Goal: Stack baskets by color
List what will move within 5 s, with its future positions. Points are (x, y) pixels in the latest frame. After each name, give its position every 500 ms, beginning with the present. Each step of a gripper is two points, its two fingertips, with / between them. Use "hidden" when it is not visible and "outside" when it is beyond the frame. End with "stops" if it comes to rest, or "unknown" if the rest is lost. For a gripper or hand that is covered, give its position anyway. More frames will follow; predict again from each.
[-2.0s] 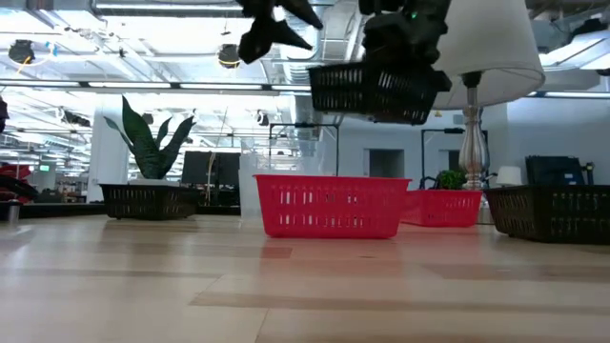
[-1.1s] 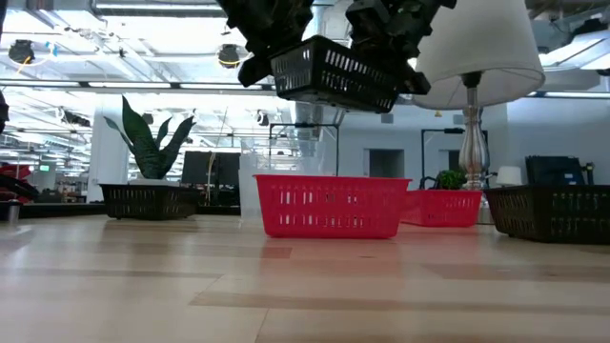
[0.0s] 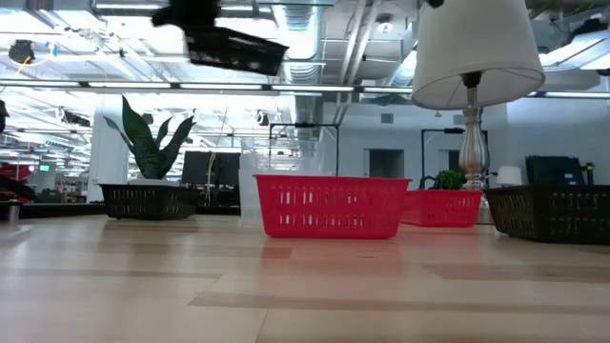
black plastic basket: (236, 50) (179, 98) (170, 147) (167, 157) (165, 165) (163, 180) (161, 192) (160, 197) stops
robot's left gripper: (216, 59)/(216, 59) (156, 109)/(156, 109) (146, 148)/(146, 148) (144, 158)/(144, 158) (142, 159)/(142, 159) (140, 174)/(140, 174) (121, 186)/(131, 186) (152, 155)/(162, 153) (221, 103)/(224, 95) (236, 84)/(237, 75) (233, 87)/(234, 78)
robot's right gripper: outside outside/(378, 6) (370, 17)/(377, 46) (370, 23)/(378, 52) (372, 24)/(377, 52) (372, 24)/(376, 51) (376, 19)/(378, 48) (451, 31)/(442, 58) (519, 85)/(504, 110) (527, 145)/(507, 155) (509, 197)/(491, 197)

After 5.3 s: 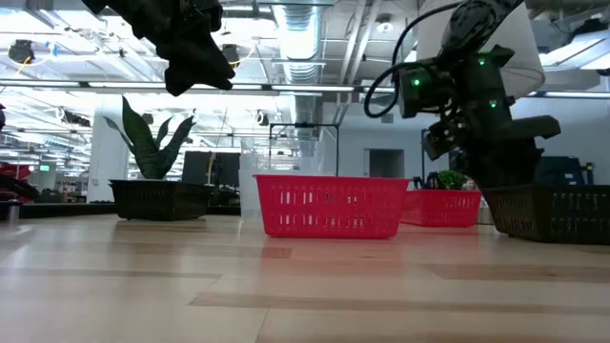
black plastic basket: (554, 213) (460, 135) (366, 57) (334, 56) (313, 48) (305, 43) (267, 62) (211, 97) (183, 140) (177, 155) (173, 169)
robot's left gripper: (231, 88)/(233, 78) (243, 78)/(249, 67) (277, 36)/(283, 20) (292, 46)/(308, 36) (286, 63)/(301, 60) (293, 62)/(293, 62) (270, 78)/(270, 78) (190, 97)/(190, 97) (164, 161)/(164, 161) (155, 170)/(155, 170) (148, 176)/(160, 175)
robot's right gripper: (517, 214)/(500, 214) (493, 166)/(493, 166) (377, 50)/(377, 50) (344, 52)/(344, 52) (335, 40)/(335, 41) (328, 35)/(331, 38) outside/(364, 4) (390, 8)/(405, 25) (388, 2)/(403, 21) outside/(406, 17) outside/(407, 17)

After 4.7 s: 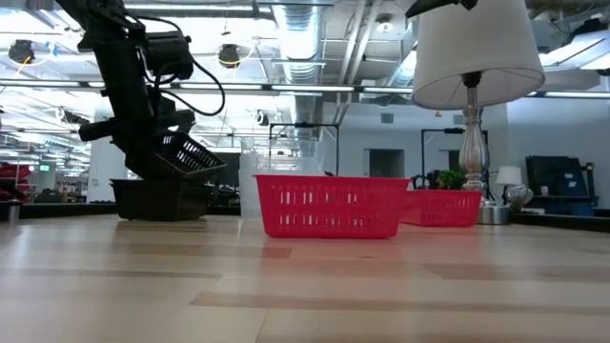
black plastic basket: (174, 159) (173, 175) (168, 189) (167, 191) stops
red plastic basket: hidden hidden hidden hidden hidden hidden hidden hidden hidden (98, 45) (294, 88)
robot's left gripper: (152, 175)/(154, 175) (145, 176)/(162, 175) (143, 166)/(161, 164) (151, 153)/(168, 149) (178, 78)/(187, 53) (146, 41)/outside outside outside outside (179, 47)/(179, 47) (331, 96)/(331, 96)
robot's right gripper: outside/(406, 15) outside/(408, 17) outside/(408, 18) outside/(408, 17) outside outside/(356, 3) outside/(356, 20) (370, 5)/(371, 31) outside/(376, 25) outside outside/(461, 17)

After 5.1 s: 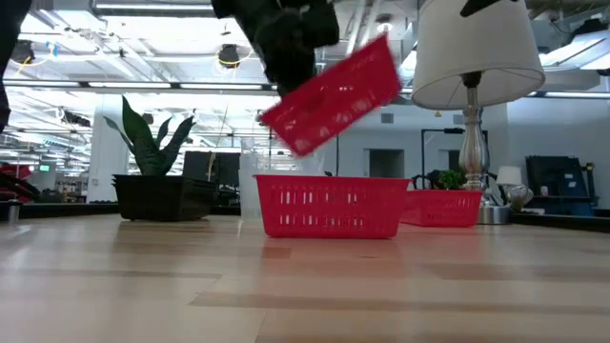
red plastic basket: (332, 206) (278, 204) (253, 205) (258, 205) stops
red plastic basket: (333, 97) (281, 149) (258, 162) (270, 160) (279, 145) (254, 144) (257, 170) (259, 197) stops
red plastic basket: (436, 208) (436, 208) (436, 208) (436, 208) (436, 208) (436, 208) (436, 208) (436, 208) (432, 207) (407, 171) (343, 47)
robot's left gripper: (326, 115)/(326, 115) (291, 156)/(291, 156) (262, 165)/(262, 165) (261, 165)/(261, 165) (275, 150)/(275, 150) (264, 148)/(264, 148) (270, 168)/(269, 167) (281, 144)/(274, 137) (253, 97)/(249, 88) (219, 87)/(223, 79) (212, 68)/(214, 45)
robot's right gripper: outside/(462, 15) outside/(461, 11) outside/(459, 16) outside/(457, 18) (450, 0)/(455, 20) (444, 7)/(450, 25) (453, 56)/(466, 70) (466, 143)/(493, 148) (453, 196)/(479, 199) (441, 191)/(442, 191) (375, 66)/(375, 66)

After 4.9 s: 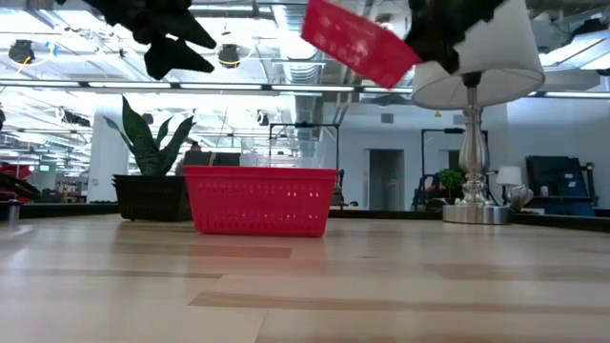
red plastic basket: (359, 42) (276, 67) (262, 111) (263, 156) (262, 191) stops
robot's left gripper: (214, 70)/(216, 49) (188, 67)/(190, 50) (183, 56)/(183, 36) (183, 57)/(183, 38) (183, 59)/(185, 40) outside (191, 30)/(185, 3) (182, 61)/(179, 41) (180, 88)/(179, 82) (178, 104)/(178, 104) (172, 134)/(172, 134)
robot's right gripper: (387, 73)/(387, 73) (311, 86)/(311, 86) (302, 144)/(302, 144) (303, 144)/(304, 146) (298, 121)/(300, 128) (347, 2)/(346, 16) (426, 37)/(425, 45) (464, 74)/(461, 81) (474, 91)/(472, 97) (475, 96)/(472, 100) (475, 96)/(472, 100)

